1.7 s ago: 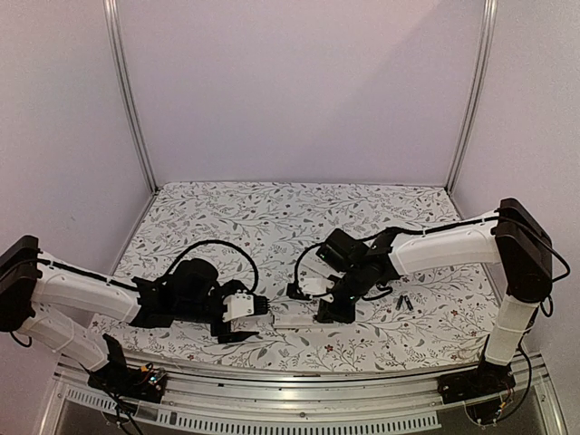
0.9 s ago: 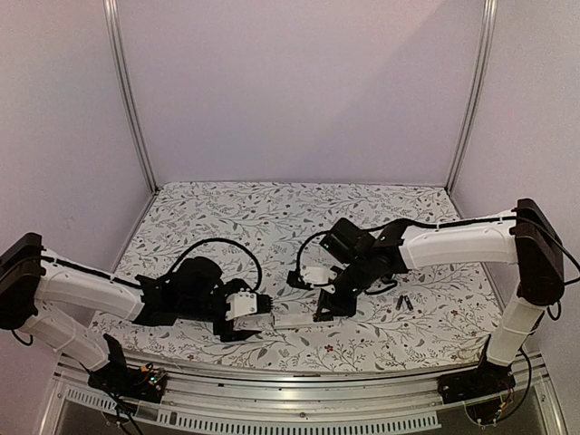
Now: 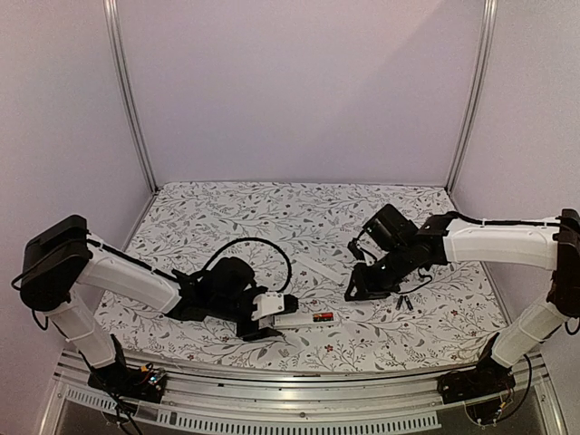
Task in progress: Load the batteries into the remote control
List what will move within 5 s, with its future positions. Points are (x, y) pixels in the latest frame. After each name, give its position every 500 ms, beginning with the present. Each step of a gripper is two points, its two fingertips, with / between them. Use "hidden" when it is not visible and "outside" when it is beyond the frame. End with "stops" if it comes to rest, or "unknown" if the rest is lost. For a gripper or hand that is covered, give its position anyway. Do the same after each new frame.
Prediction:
robot's left gripper: (279, 308)/(280, 335) (283, 316)/(285, 337) (288, 322)/(291, 342) (283, 325)/(289, 346) stops
robot's right gripper: (345, 299)/(354, 299) (331, 310)/(337, 310) (322, 314)/(329, 313) (318, 318)/(324, 316) (317, 319)/(321, 318) (320, 320)/(322, 319) (319, 320)/(321, 319) (316, 320)/(321, 318) stops

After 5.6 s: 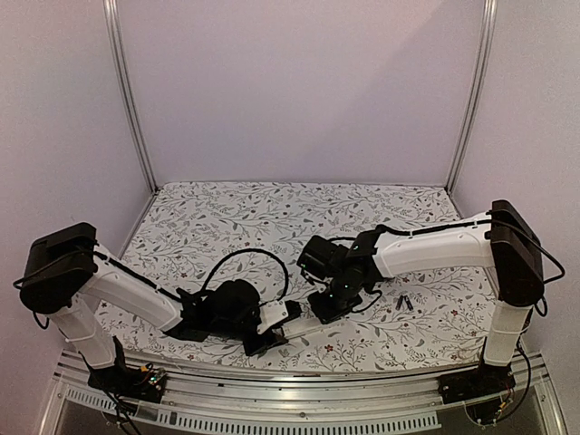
robot's right gripper: (321, 318)/(326, 315) (321, 320)/(327, 317) (322, 320)/(328, 317) (322, 316)/(327, 314) (324, 320)/(329, 317) (323, 323)/(329, 321) (326, 322)/(329, 320) (327, 320)/(330, 319) (333, 316)/(336, 315) (334, 313)/(337, 312) (339, 318)/(341, 318)

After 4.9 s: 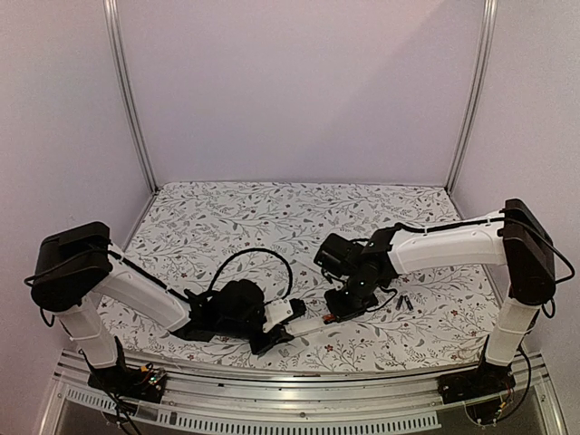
long white battery cover: (322, 269) (322, 269) (322, 269) (322, 269) (322, 269) (322, 269) (323, 270) (324, 270) (325, 271) (332, 280) (345, 298)
robot's left gripper: (289, 328)/(292, 338) (289, 328)/(292, 338) (288, 327)/(291, 337) (288, 327)/(291, 337) (283, 314)/(291, 337) (267, 267)/(283, 289) (245, 251)/(274, 265) (241, 255)/(270, 266) (236, 255)/(264, 263) stops
robot's right gripper: (339, 316)/(341, 316) (338, 319)/(339, 318) (329, 319)/(330, 318) (329, 320)/(329, 320) (320, 302)/(321, 302) (331, 266)/(344, 262) (317, 267)/(339, 257) (315, 271)/(328, 263) (316, 278)/(323, 272) (329, 297)/(335, 291) (345, 310)/(353, 301)

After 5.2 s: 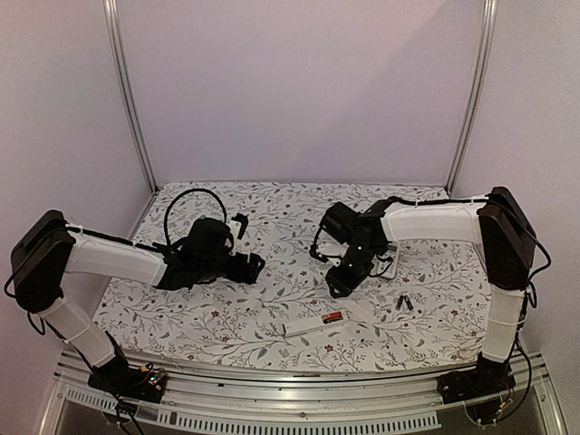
long white battery cover: (352, 306) (351, 306) (354, 303) (358, 299) (358, 299) (359, 300) (358, 304) (351, 303) (342, 276) (325, 232) (316, 231)
robot's left gripper: (235, 255)/(263, 263) (234, 254)/(262, 263) (235, 256)/(263, 265) (235, 256)/(262, 265) (234, 259)/(261, 268) (235, 260)/(262, 269) (234, 260)/(262, 269) (234, 259)/(262, 269) (250, 257)/(277, 268) (285, 230)/(314, 242) (301, 217)/(324, 223)
robot's right gripper: (333, 297)/(345, 287) (324, 281)/(328, 279) (327, 287)/(331, 285) (327, 288)/(330, 286) (329, 290)/(333, 287) (331, 292)/(334, 290) (332, 291)/(332, 291) (330, 286)/(330, 286) (327, 256)/(327, 256) (315, 197)/(315, 197) (305, 195)/(305, 195)

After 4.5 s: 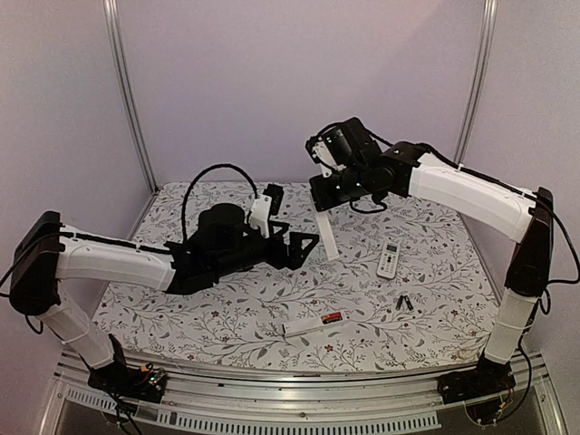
long white battery cover: (324, 228) (315, 231) (312, 229) (310, 225) (302, 217) (290, 199) (292, 204) (295, 209) (296, 212) (300, 202) (308, 187)
robot's left gripper: (288, 227)/(317, 239) (301, 217)/(324, 223) (305, 217)/(319, 220) (304, 214)/(313, 216) (305, 210)/(306, 210) (295, 195)/(295, 195) (300, 205)/(300, 205) (305, 210)/(305, 211) (305, 210)/(305, 210) (290, 187)/(308, 213) (283, 173)/(314, 195)
robot's right gripper: (315, 196)/(315, 196) (305, 195)/(305, 195) (302, 195)/(302, 195) (301, 189)/(301, 189) (299, 183)/(299, 183) (312, 157)/(325, 150) (307, 185)/(308, 171) (300, 190)/(299, 182) (296, 195)/(296, 193) (297, 179)/(297, 179) (317, 165)/(317, 165)

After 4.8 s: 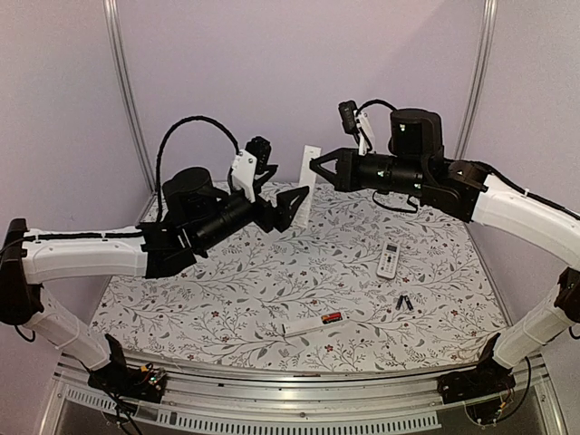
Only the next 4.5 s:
long white battery cover: (306, 187) (312, 188) (312, 188) (312, 188) (311, 188) (310, 180) (318, 189) (319, 189) (331, 183) (345, 183)
robot's left gripper: (277, 169)/(308, 190) (296, 180)/(321, 199) (306, 188)/(324, 200) (311, 193)/(321, 200) (311, 193)/(320, 200) (312, 189)/(317, 200) (322, 204)/(325, 217) (324, 206)/(326, 219) (306, 203)/(321, 242) (292, 288)/(302, 325)
robot's right gripper: (311, 165)/(311, 165) (320, 169)/(320, 169) (320, 170)/(320, 170) (320, 170)/(320, 170) (305, 167)/(321, 165) (345, 183)/(341, 145) (322, 195)/(316, 170) (316, 198)/(311, 185) (320, 176)/(322, 167) (338, 173)/(344, 167)

